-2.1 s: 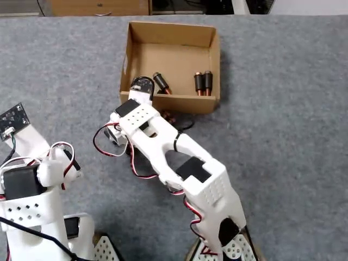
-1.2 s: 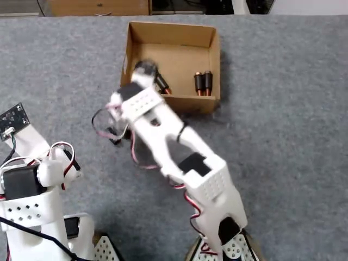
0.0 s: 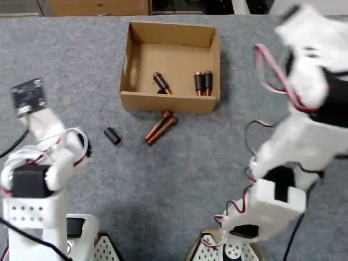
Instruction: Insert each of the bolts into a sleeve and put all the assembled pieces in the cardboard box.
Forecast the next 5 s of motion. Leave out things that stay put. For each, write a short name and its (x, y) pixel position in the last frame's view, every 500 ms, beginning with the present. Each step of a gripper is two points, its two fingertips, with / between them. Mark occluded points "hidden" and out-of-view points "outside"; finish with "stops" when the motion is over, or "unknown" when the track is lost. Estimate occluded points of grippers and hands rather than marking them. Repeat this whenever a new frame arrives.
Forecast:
left gripper: (78, 142)/(88, 148) (123, 120)/(134, 124) (153, 119)/(164, 125) (153, 119)/(163, 127) (153, 120)/(163, 128) (152, 120)/(162, 128) (152, 120)/(162, 128) (152, 121)/(162, 128) (153, 122)/(163, 129) stops
right gripper: (289, 15)/(300, 9) outside outside outside outside outside (343, 45)/(347, 41) stops

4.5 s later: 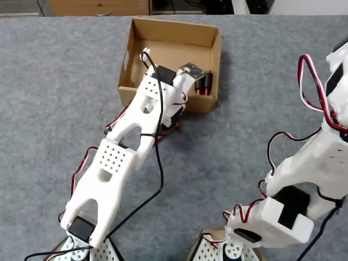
black sleeve: hidden hidden hidden hidden hidden hidden hidden (186, 94) (183, 144) (189, 163) (185, 164)
copper bolt: hidden hidden hidden hidden hidden (151, 110) (124, 120) (90, 132) (110, 122) (155, 117) (175, 119)
left gripper: (154, 122)/(164, 129) (155, 122)/(163, 129) (156, 122)/(163, 128) (156, 121)/(163, 126) (157, 116)/(164, 120) (150, 104)/(159, 107) (120, 110)/(130, 111) (84, 120)/(95, 120) (102, 111)/(114, 110) (148, 103)/(160, 105) (167, 104)/(180, 107)
right gripper: (343, 45)/(347, 41) (343, 45)/(347, 41) (343, 45)/(347, 41) (340, 43)/(346, 40) (328, 33)/(339, 31) (302, 25)/(314, 26) (243, 56)/(257, 54) (177, 96)/(192, 90) (174, 146)/(190, 138) (180, 162)/(194, 154) (177, 163)/(191, 156)

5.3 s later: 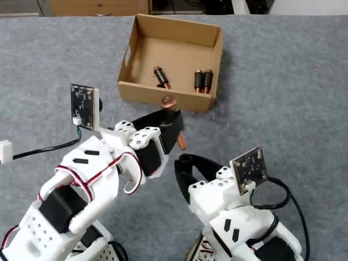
black sleeve: (186, 163) (185, 163) (184, 165) (183, 166) (182, 167) (181, 167) (180, 168) (183, 164) (186, 159) (190, 154) (197, 104)
copper bolt: (175, 122) (176, 128) (179, 138) (179, 138) (178, 139) (176, 143) (174, 146) (178, 147) (184, 148) (189, 149) (197, 100)
left gripper: (168, 109)/(180, 111) (170, 115)/(182, 117) (173, 125)/(185, 127) (173, 125)/(185, 128) (171, 126)/(183, 129) (169, 130)/(181, 133) (166, 135)/(178, 137) (163, 138)/(177, 141) (160, 142)/(176, 146) (156, 146)/(176, 151) (136, 155)/(151, 158)
right gripper: (177, 162)/(191, 156) (177, 162)/(191, 156) (176, 164)/(190, 157) (175, 165)/(189, 158) (174, 166)/(188, 159) (173, 167)/(187, 160) (172, 168)/(187, 161) (175, 163)/(190, 157) (178, 158)/(193, 152) (182, 152)/(197, 147) (189, 102)/(204, 99)

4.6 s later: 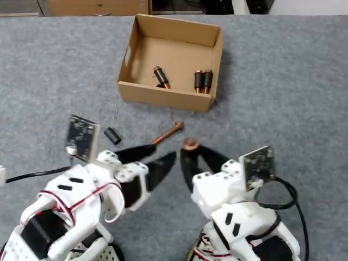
black sleeve: (190, 153) (199, 92) (208, 31) (203, 34) (195, 53) (186, 73) hidden hidden (184, 77) stops
copper bolt: (190, 149) (199, 88) (208, 27) (203, 31) (194, 51) (186, 71) hidden hidden (184, 75) stops
left gripper: (156, 147)/(176, 152) (131, 157)/(145, 160) (106, 167)/(114, 168) (100, 169)/(108, 169) (100, 169)/(107, 170) (100, 170)/(106, 170) (96, 169)/(102, 169) (91, 167)/(97, 168) (85, 166)/(90, 166) stops
right gripper: (183, 151)/(198, 146) (191, 90)/(206, 88) (199, 30)/(214, 29) (196, 31)/(212, 31) (190, 48)/(206, 47) (184, 65)/(201, 64) (166, 76)/(183, 73) (144, 87)/(161, 81) (117, 106)/(133, 98) (109, 128)/(122, 120) (109, 135)/(121, 128)

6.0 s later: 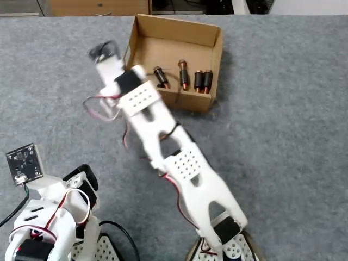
copper bolt: (167, 134) (167, 134) (167, 134) (167, 134) (167, 134) (167, 134) (167, 134) (167, 134) (167, 134) (163, 131) (151, 122)
left gripper: (83, 165)/(89, 166) (83, 156)/(89, 157) (82, 146)/(90, 148) (82, 136)/(91, 139) (120, 120)/(132, 127) (152, 119)/(163, 127) (158, 126)/(169, 134) (160, 128)/(169, 135) (163, 129)/(170, 136) (159, 126)/(166, 131) (147, 115)/(156, 119)
right gripper: (116, 113)/(126, 107) (185, 87)/(196, 84) (253, 61)/(266, 62) (321, 36)/(337, 40) (326, 81)/(338, 86) (310, 114)/(321, 118) (303, 126)/(314, 131) (303, 126)/(314, 131) (303, 127)/(313, 131) (293, 121)/(305, 126) (271, 108)/(286, 111)

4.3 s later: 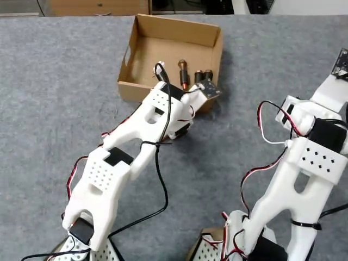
black sleeve: hidden hidden hidden (245, 83) (219, 108) (193, 133) (175, 143) (159, 150) stops
copper bolt: (167, 134) (156, 125) (145, 116) (133, 107) (125, 116) (116, 124) (132, 121) (154, 115) (150, 118) (147, 121) (151, 125)
left gripper: (164, 130)/(171, 136) (152, 119)/(160, 124) (140, 109)/(149, 112) (128, 98)/(139, 99) (117, 105)/(129, 106) (107, 113)/(118, 113) (123, 108)/(135, 109) (146, 101)/(159, 102) (141, 105)/(154, 106) (138, 109)/(151, 110) (142, 112)/(155, 114)
right gripper: (302, 127)/(313, 132) (280, 113)/(293, 117) (258, 100)/(274, 103) (235, 86)/(254, 88) (210, 111)/(227, 109) (185, 135)/(201, 130) (167, 146)/(182, 139) (152, 154)/(165, 146) stops

